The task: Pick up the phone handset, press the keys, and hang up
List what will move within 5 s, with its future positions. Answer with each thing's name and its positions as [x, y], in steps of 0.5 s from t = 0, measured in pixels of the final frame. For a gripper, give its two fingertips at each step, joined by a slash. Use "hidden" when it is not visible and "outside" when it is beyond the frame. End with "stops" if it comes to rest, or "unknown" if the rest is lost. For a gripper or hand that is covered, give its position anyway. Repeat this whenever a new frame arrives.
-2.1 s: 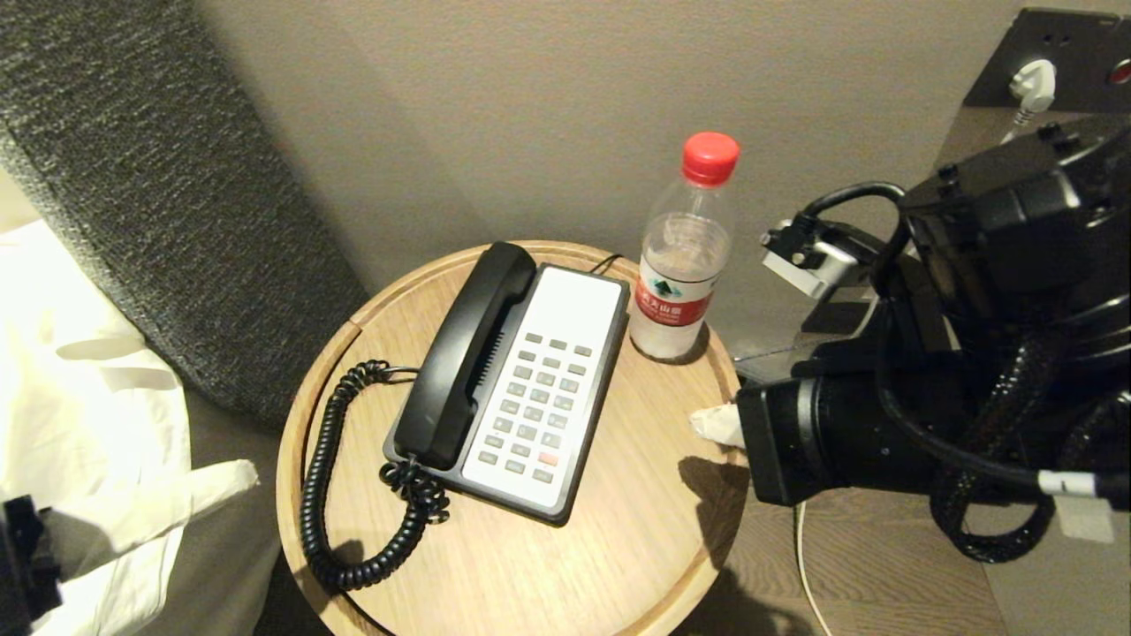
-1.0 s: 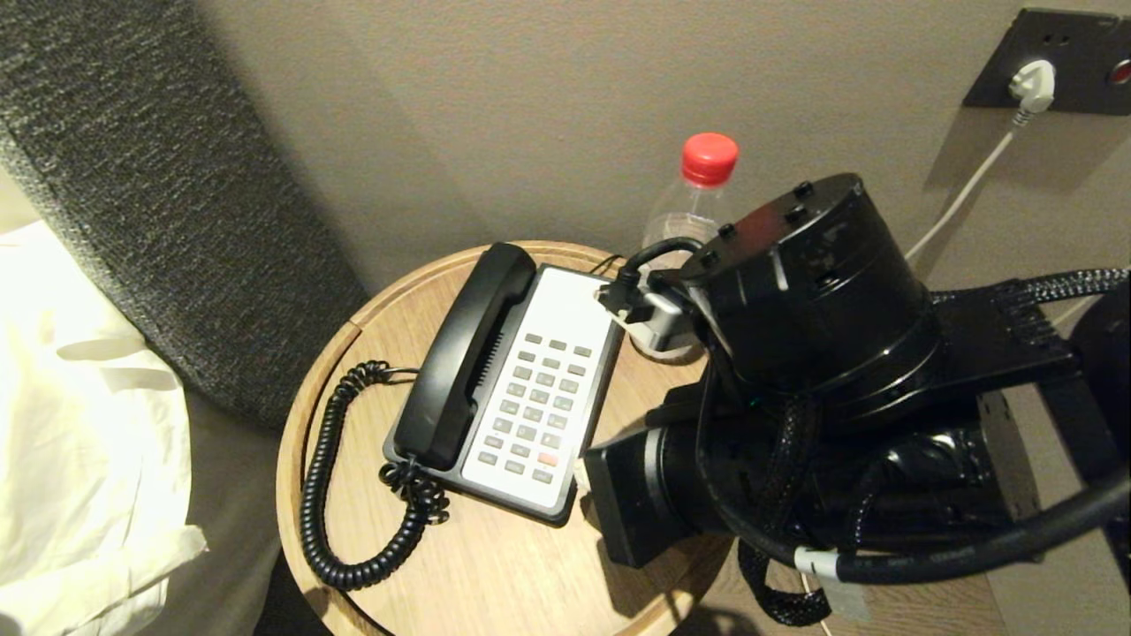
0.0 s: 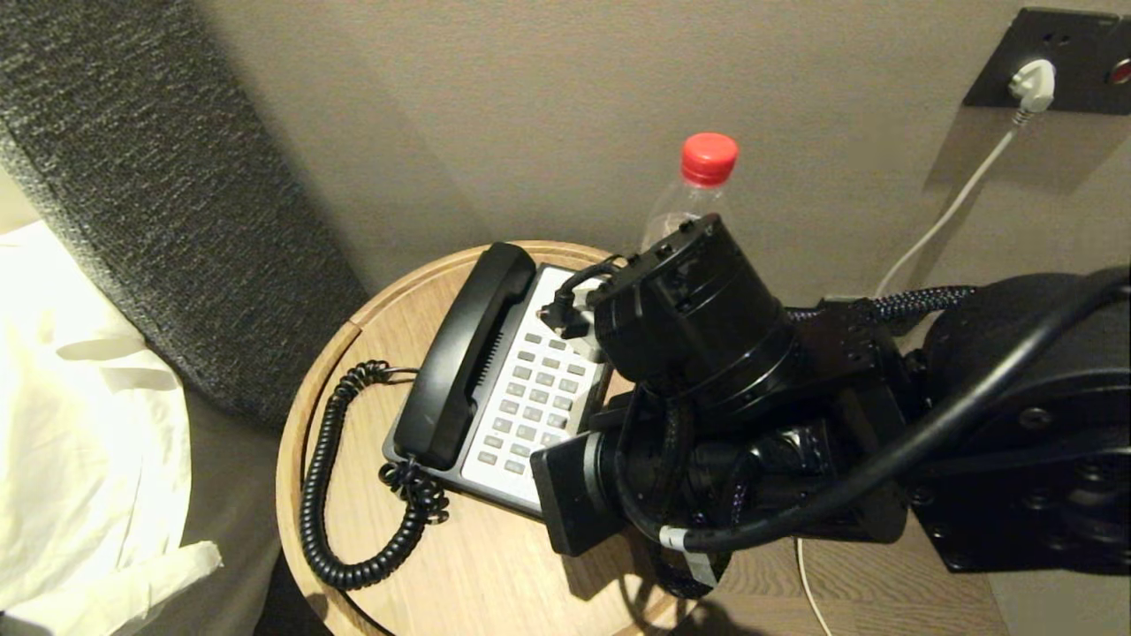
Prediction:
robot's left gripper: [207, 547]/[209, 547] [212, 557]/[214, 556] [215, 560]/[216, 559] [213, 564]/[215, 564] [214, 567]/[216, 567] [217, 572]/[219, 572] [220, 576]/[221, 576] [219, 574]/[221, 574] [204, 549]/[206, 548] [98, 503]/[102, 501] outside
robot's right gripper: [544, 473]/[547, 472] [542, 480]/[545, 479] [545, 480]/[548, 479] [548, 467]/[551, 466] [546, 476]/[548, 475] [545, 485]/[548, 483] [552, 474]/[555, 472] [559, 462]/[562, 461] [596, 442]/[599, 441] [743, 385]/[746, 385] [879, 355]/[881, 355]

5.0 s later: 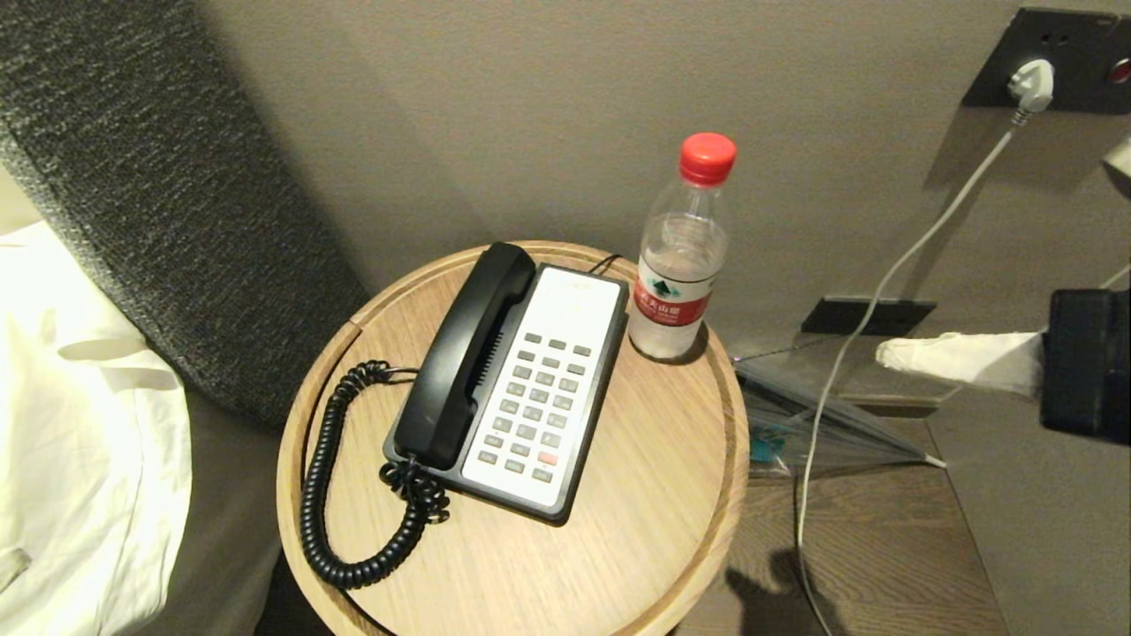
robot's right gripper: [879, 355]/[881, 355] [1009, 354]/[1011, 355] outside outside outside outside outside outside outside outside outside

